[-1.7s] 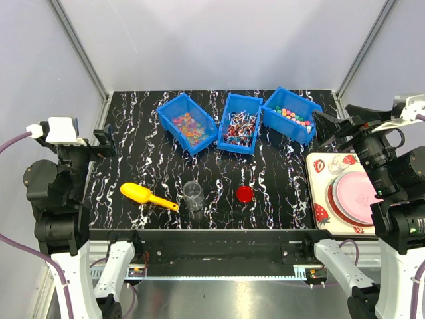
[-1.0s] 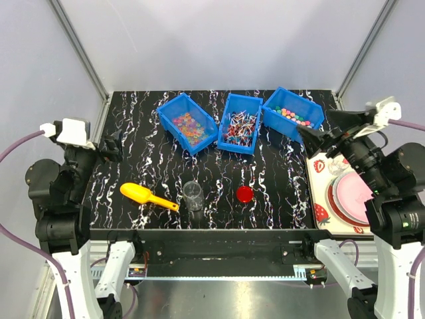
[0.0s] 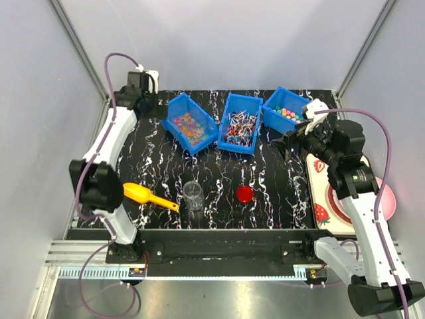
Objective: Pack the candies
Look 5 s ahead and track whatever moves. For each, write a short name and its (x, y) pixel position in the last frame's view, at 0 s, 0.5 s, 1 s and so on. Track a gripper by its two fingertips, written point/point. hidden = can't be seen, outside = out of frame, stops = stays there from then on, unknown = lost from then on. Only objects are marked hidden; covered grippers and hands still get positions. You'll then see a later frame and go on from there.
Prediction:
blue bin of translucent candies: (187, 124) (187, 124) (187, 124) (181, 126) (172, 130) (166, 132) (162, 134) stops
robot's left gripper: (141, 113)/(164, 115) (151, 121)/(172, 121) (152, 122)/(172, 122) (144, 123)/(162, 121) (137, 130)/(154, 128) (123, 135)/(141, 131) (112, 131)/(136, 130) (109, 176)/(129, 181) (119, 186)/(132, 191) (126, 193)/(131, 195) (129, 194)/(130, 194)
robot's right gripper: (273, 140)/(294, 126) (271, 141)/(292, 128) (271, 142)/(291, 129) (270, 143)/(290, 129) (270, 143)/(290, 130) (268, 144)/(288, 131) (266, 147)/(285, 133) (264, 151)/(281, 136) stops

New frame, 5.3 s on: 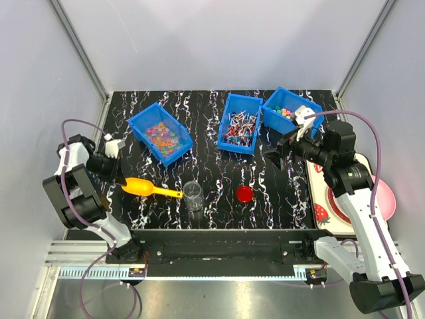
yellow plastic scoop: (149, 189) (142, 173) (137, 168) (151, 156) (169, 146) (191, 139) (205, 143) (209, 145) stops
robot's left gripper: (125, 186)/(126, 186) (117, 172)/(118, 172) (114, 166)/(114, 166) (115, 153)/(115, 153) (146, 137)/(147, 137) (169, 133)/(169, 133) (182, 136)/(182, 136) (187, 139)/(187, 139) (187, 139)/(189, 140) (192, 142)/(193, 143) (193, 144)/(193, 144)
robot's right gripper: (264, 153)/(282, 137) (259, 154)/(275, 138) (243, 157)/(257, 137) (222, 161)/(232, 136) (205, 150)/(213, 127) (207, 153)/(213, 130) (213, 152)/(218, 135) (219, 149)/(221, 142) (220, 148)/(222, 141) (219, 150)/(221, 143) (218, 153)/(220, 146)

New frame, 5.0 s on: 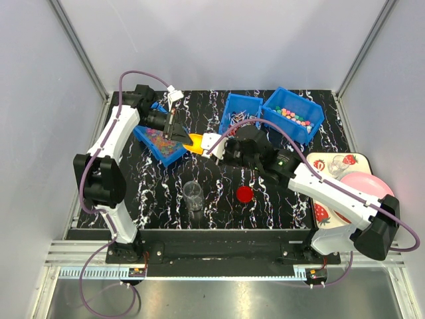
robot's left gripper: (193, 144)/(193, 144) (193, 145)/(193, 145) (193, 145)/(193, 145) (193, 146)/(193, 146) (193, 148)/(193, 148) (194, 148)/(194, 148) (194, 148)/(194, 148) (195, 148)/(195, 149) (195, 147)/(196, 149) (192, 140)/(195, 143) (161, 112)/(173, 119)

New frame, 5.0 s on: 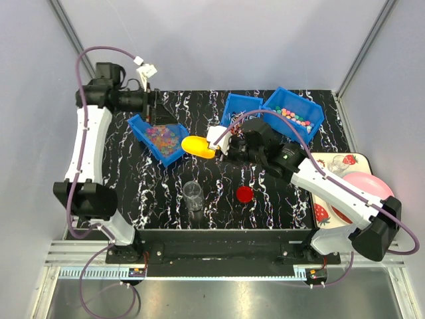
blue bin of translucent candies: (161, 134) (161, 134) (161, 134) (161, 134) (162, 136) (165, 138) (168, 140) (170, 141) stops
yellow plastic scoop: (209, 150) (212, 147) (213, 146) (212, 148) (212, 149) (211, 140) (209, 131) (207, 128) (206, 131) (205, 135) (203, 138)
robot's left gripper: (169, 115)/(178, 121) (135, 110)/(155, 115) (129, 113)/(148, 116) (129, 116)/(147, 120) (135, 127)/(145, 129) (138, 139)/(149, 140) (139, 135)/(148, 136) (141, 144)/(145, 145) (141, 149)/(143, 150) (143, 150)/(144, 151) (148, 149)/(149, 149)
robot's right gripper: (218, 155)/(220, 149) (221, 151)/(224, 145) (221, 151)/(224, 145) (220, 153)/(222, 147) (220, 154)/(222, 148) (216, 142)/(218, 135) (208, 129)/(210, 122) (209, 132)/(210, 126) (208, 132)/(209, 126) (207, 138)/(208, 132) (211, 137)/(212, 131)

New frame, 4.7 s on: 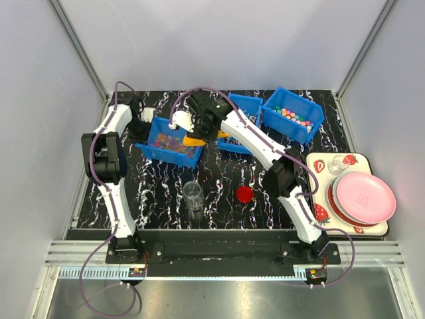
blue bin of translucent candies: (171, 142) (172, 140) (174, 138) (177, 137) (177, 138) (173, 138) (170, 135) (167, 135) (164, 136) (159, 137) (158, 138)
yellow plastic scoop: (205, 138) (202, 138) (199, 138) (185, 144) (180, 140) (181, 135) (186, 131) (192, 129) (207, 132) (219, 147) (222, 158)
robot's left gripper: (145, 150)/(146, 150) (148, 148)/(149, 148) (148, 144)/(149, 144) (151, 140)/(152, 140) (153, 144)/(154, 144) (149, 146)/(150, 146) (144, 145)/(145, 145) (142, 145)/(143, 145) (138, 147)/(139, 147) (134, 149)/(135, 149) (132, 153)/(133, 153)
robot's right gripper: (208, 140)/(209, 135) (213, 134)/(214, 128) (213, 138)/(214, 132) (203, 142)/(202, 137) (189, 141)/(190, 135) (183, 139)/(185, 133) (190, 136)/(192, 131) (194, 131)/(195, 126) (211, 136)/(212, 130) (225, 154)/(226, 148) (227, 162)/(228, 156)

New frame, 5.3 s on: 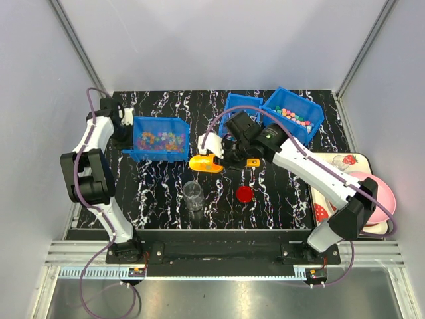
blue bin of translucent candies: (159, 140) (159, 140) (160, 141) (160, 141) (160, 141) (161, 140) (162, 138) (165, 134) (166, 135) (170, 141) (171, 141)
yellow plastic scoop: (222, 163) (225, 173) (223, 180) (219, 180) (217, 177) (213, 166) (203, 141) (200, 109) (206, 102) (204, 121) (197, 139)
robot's left gripper: (132, 153)/(133, 153) (132, 155)/(133, 155) (133, 155)/(134, 155) (134, 155)/(135, 155) (134, 155)/(135, 155) (135, 155)/(135, 155) (135, 154)/(135, 154) (142, 149)/(143, 149) (146, 152)/(147, 152) stops
robot's right gripper: (227, 168)/(228, 162) (231, 176)/(231, 169) (230, 181)/(229, 174) (229, 180)/(227, 173) (229, 177)/(227, 170) (228, 173)/(227, 166) (219, 138)/(218, 131) (203, 109)/(203, 103) (213, 101)/(214, 94) (214, 122)/(213, 115) (212, 139)/(209, 133)

